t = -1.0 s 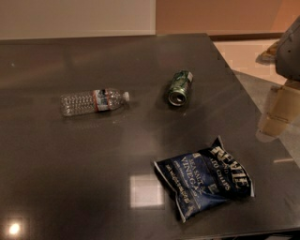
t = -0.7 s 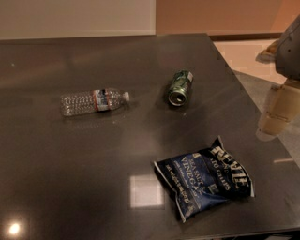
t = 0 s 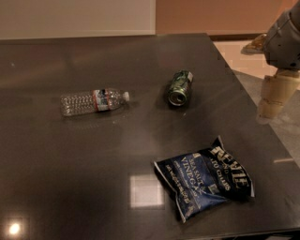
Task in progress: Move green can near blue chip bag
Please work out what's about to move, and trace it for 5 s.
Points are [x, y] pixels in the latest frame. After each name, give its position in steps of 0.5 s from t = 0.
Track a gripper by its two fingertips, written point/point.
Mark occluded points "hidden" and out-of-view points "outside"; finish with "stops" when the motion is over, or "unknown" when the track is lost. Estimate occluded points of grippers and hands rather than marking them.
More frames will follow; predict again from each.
green can: [180, 88] [180, 88] [180, 88] [180, 88] [180, 88] [180, 88] [180, 88] [184, 88] [185, 86] [187, 90] [188, 99]
robot gripper: [241, 52]/[262, 121] [221, 45]/[252, 105] [201, 44]/[238, 96] [184, 48]/[226, 92] [171, 57]/[218, 92] [165, 66]/[215, 95] [165, 78]/[207, 97] [172, 83]/[196, 95] [173, 80]/[198, 92] [176, 83]/[201, 96] [177, 93]/[202, 107]

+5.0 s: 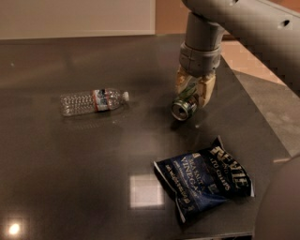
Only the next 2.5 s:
green can: [188, 99] [188, 113] [189, 123] [188, 125] [187, 126] [187, 127]
robot gripper: [177, 93]/[202, 107] [175, 105]/[204, 119] [175, 115]/[206, 128] [171, 115]/[209, 131] [166, 114]/[212, 134] [163, 114]/[213, 136]

